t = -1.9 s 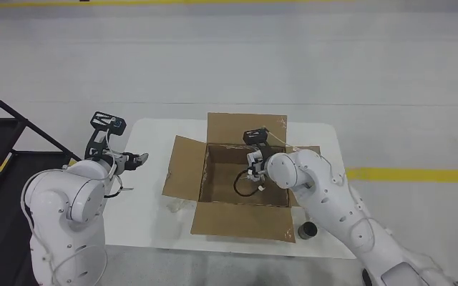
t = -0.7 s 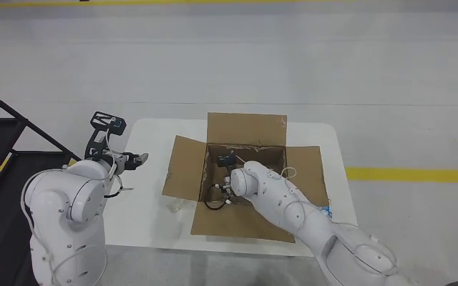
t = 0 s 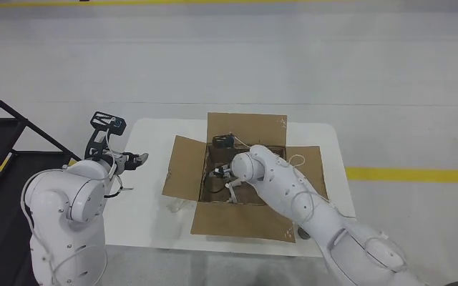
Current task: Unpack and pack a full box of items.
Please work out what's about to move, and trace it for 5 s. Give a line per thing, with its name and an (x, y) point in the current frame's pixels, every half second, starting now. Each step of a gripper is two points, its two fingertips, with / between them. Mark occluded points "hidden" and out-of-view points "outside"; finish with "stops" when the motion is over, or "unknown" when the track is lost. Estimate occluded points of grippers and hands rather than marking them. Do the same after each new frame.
black cup: (308, 230) (308, 230) (308, 230) (308, 230) (308, 230) (308, 230) (308, 230) (308, 230) (307, 231) (306, 232) (318, 215)
right gripper: (215, 174)/(235, 174) (244, 169)/(261, 169) (275, 167)/(289, 166) (313, 190)/(327, 188) (334, 218)/(347, 215) (326, 225)/(339, 223) (311, 229)/(326, 226) (304, 230)/(318, 228) (300, 231)/(315, 229) (297, 233)/(312, 230) (312, 219)/(322, 212)

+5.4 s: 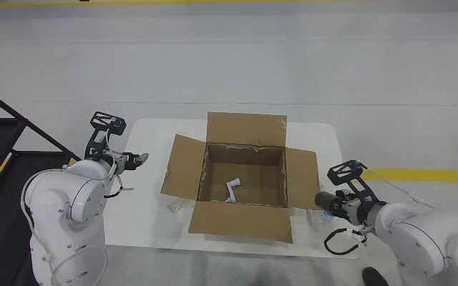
black cup: (327, 202) (292, 182) (271, 185) (264, 186) (247, 192) (241, 194) stops
right gripper: (325, 208)/(331, 198) (291, 187)/(296, 177) (270, 189)/(275, 179) (263, 191)/(268, 181) (243, 196)/(250, 187) (237, 198)/(246, 189) (235, 197)/(247, 189) (234, 193)/(250, 185) (255, 185)/(270, 179) (281, 177)/(294, 173) (303, 173)/(315, 170)

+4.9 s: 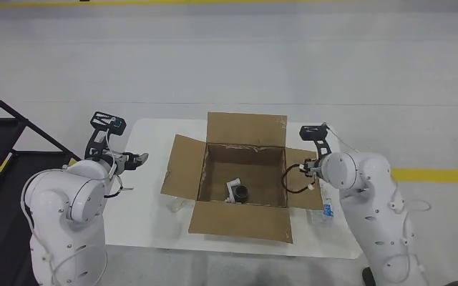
clear plastic water bottle: (320, 206) (320, 206) (320, 206) (320, 206) (318, 206) (316, 206) (315, 206) (322, 202) (330, 198) (347, 185) (344, 173)
right gripper: (301, 170)/(313, 167) (308, 183)/(321, 181) (316, 197)/(329, 194) (316, 206)/(331, 203) (311, 208)/(328, 205) (309, 209)/(326, 206) (309, 209)/(324, 207) (314, 207)/(329, 204) (322, 204)/(337, 201) (335, 193)/(351, 189) (331, 181)/(348, 178)

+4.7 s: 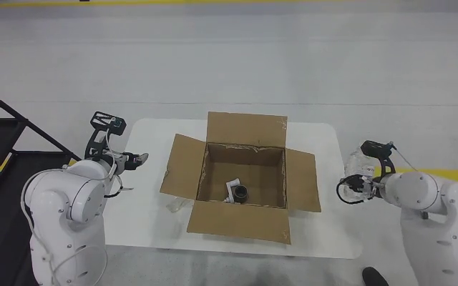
clear plastic water bottle: (359, 174) (334, 172) (308, 169) (281, 174) (260, 179) (259, 184) (257, 184) stops
right gripper: (344, 182)/(361, 179) (322, 181)/(339, 177) (301, 179)/(316, 176) (273, 182)/(289, 179) (251, 185)/(268, 182) (250, 190)/(267, 187) (250, 186)/(268, 182) (251, 181)/(269, 178) (266, 174)/(276, 178) (275, 171)/(278, 179) (312, 171)/(314, 180)

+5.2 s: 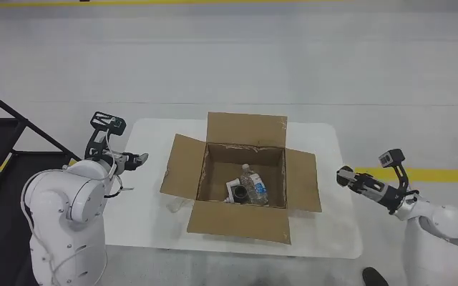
left gripper: (148, 154)/(142, 162) (148, 154)/(142, 162) (148, 154)/(142, 162) (148, 154)/(142, 162) (149, 154)/(143, 162) (155, 154)/(149, 162) (167, 163)/(160, 170) (177, 167)/(169, 174) (181, 167)/(174, 174) (180, 172)/(175, 177) (177, 180)/(175, 182)
right gripper: (338, 172)/(339, 181) (326, 185)/(326, 194) (318, 187)/(318, 197) (307, 192)/(310, 197) (307, 195)/(310, 197) (306, 192)/(308, 194) stops

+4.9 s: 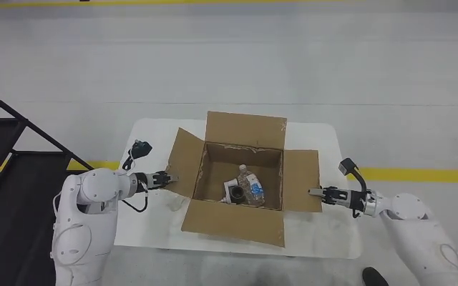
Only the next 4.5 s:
cardboard box: (240, 177) (237, 182) (233, 189) stops
white plastic handle: (229, 191) (226, 196) (222, 202) stops
black cup: (237, 194) (234, 199) (230, 205) stops
clear plastic water bottle: (251, 186) (248, 190) (245, 195) stops
left gripper: (178, 177)/(176, 179) (172, 189)/(171, 191) (168, 197)/(166, 199) (171, 193)/(165, 198) (171, 189)/(165, 194) stops
right gripper: (308, 191)/(311, 193) (307, 194)/(309, 196) (304, 198)/(307, 201) (311, 186)/(317, 194) (323, 178)/(332, 187) (315, 189)/(322, 196) (303, 194)/(309, 201) (295, 194)/(301, 201) stops

